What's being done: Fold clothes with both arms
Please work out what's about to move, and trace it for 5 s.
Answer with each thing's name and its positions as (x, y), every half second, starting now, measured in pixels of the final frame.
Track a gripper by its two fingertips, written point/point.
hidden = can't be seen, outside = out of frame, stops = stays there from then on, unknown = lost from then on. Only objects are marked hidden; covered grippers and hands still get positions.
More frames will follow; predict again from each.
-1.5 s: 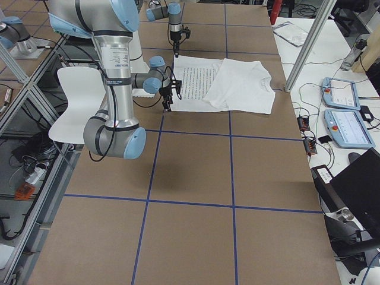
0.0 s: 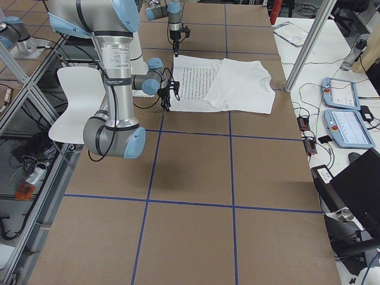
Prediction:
white printed T-shirt: (222, 85) (217, 85) (212, 84) (210, 84) (211, 86) (213, 88) stops
robot's left gripper: (177, 58)/(177, 58) (177, 58)/(177, 58) (172, 51)/(172, 51) (164, 35)/(164, 35) (182, 34)/(182, 34) (201, 40)/(201, 40) (214, 52)/(214, 52) (219, 59)/(219, 59) (221, 60)/(221, 60) (222, 58)/(222, 60) (219, 50)/(217, 57)
robot's right gripper: (169, 107)/(168, 111) (169, 105)/(169, 105) (162, 91)/(162, 91) (156, 77)/(156, 77) (173, 73)/(173, 74) (199, 78)/(199, 79) (214, 92)/(214, 92) (220, 101)/(219, 102) (221, 105)/(220, 106) (221, 105)/(221, 106) (223, 98)/(222, 106)

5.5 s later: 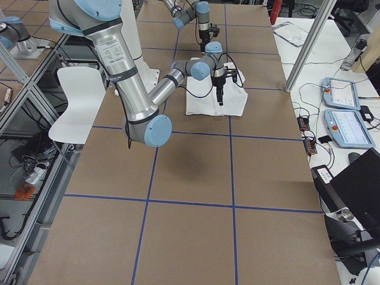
white printed T-shirt: (215, 88) (215, 88) (215, 88) (215, 88) (217, 83) (220, 75) (223, 75) (226, 75) (229, 75) stops
robot's left gripper: (208, 51)/(204, 57) (199, 57)/(196, 62) (194, 61)/(192, 64) (193, 62)/(193, 62) (205, 53)/(205, 53) (228, 47)/(228, 47) (247, 50)/(247, 50) (245, 45)/(242, 50) (240, 40)/(237, 46) stops
robot's right gripper: (222, 96)/(221, 105) (222, 95)/(221, 105) (221, 95)/(220, 105) (220, 95)/(220, 105) (220, 94)/(219, 104) (220, 93)/(219, 102) (219, 91)/(219, 100) (220, 83)/(218, 93) (218, 85)/(213, 95) (211, 91)/(205, 98) (207, 93)/(201, 99)

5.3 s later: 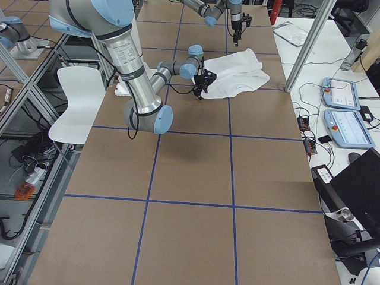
white printed T-shirt: (230, 75) (228, 77) (227, 78) (221, 80) (217, 81) stops
robot's right gripper: (206, 93)/(200, 99) (204, 96)/(202, 98) (196, 94)/(196, 95) (184, 92)/(183, 92) (179, 91)/(178, 92) (189, 83)/(185, 91) (205, 78)/(202, 87) (217, 73)/(215, 80) (221, 71)/(219, 79) (219, 77)/(218, 83) (219, 86)/(221, 90)

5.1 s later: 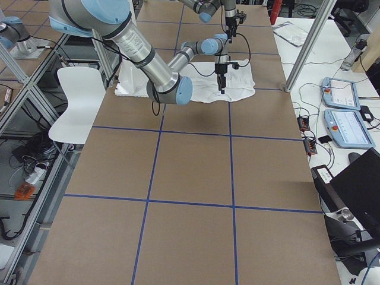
robot's right gripper: (220, 91)/(223, 94) (223, 95)/(226, 100) (213, 81)/(213, 89) (206, 77)/(205, 85) (203, 78)/(202, 83) (202, 81)/(202, 82) (203, 83)/(203, 83) (202, 91)/(202, 91) (201, 90)/(201, 97) (199, 83)/(199, 92) (193, 80)/(192, 88)

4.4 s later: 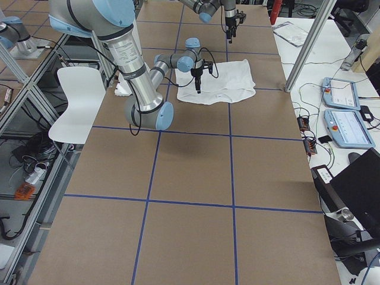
robot's left gripper: (234, 38)/(230, 44) (234, 38)/(230, 44) (234, 38)/(230, 44) (234, 38)/(230, 44) (234, 38)/(230, 44) (234, 38)/(230, 44) (234, 38)/(230, 44) (234, 38)/(230, 44) (226, 42)/(223, 47) (201, 54)/(200, 59) (185, 64)/(185, 69)
robot's right gripper: (200, 84)/(199, 93) (194, 80)/(192, 88) (193, 80)/(192, 87) (197, 80)/(195, 87) (198, 82)/(196, 89) (196, 85)/(194, 91) (193, 89)/(191, 94) (185, 95)/(185, 100) (185, 88)/(185, 97) (186, 90)/(184, 100) (186, 90)/(183, 100)

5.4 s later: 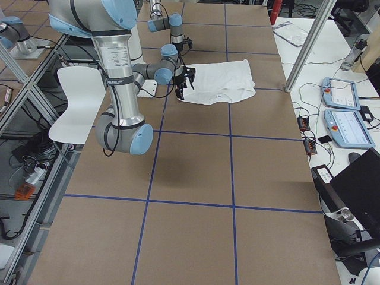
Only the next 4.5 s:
robot's right gripper: (186, 89)/(183, 100) (185, 89)/(183, 99) (185, 89)/(182, 100) (183, 91)/(177, 101) (181, 93)/(172, 101) (182, 91)/(174, 99) (183, 91)/(175, 98) (183, 91)/(176, 98) (182, 92)/(177, 97) (180, 93)/(180, 93)

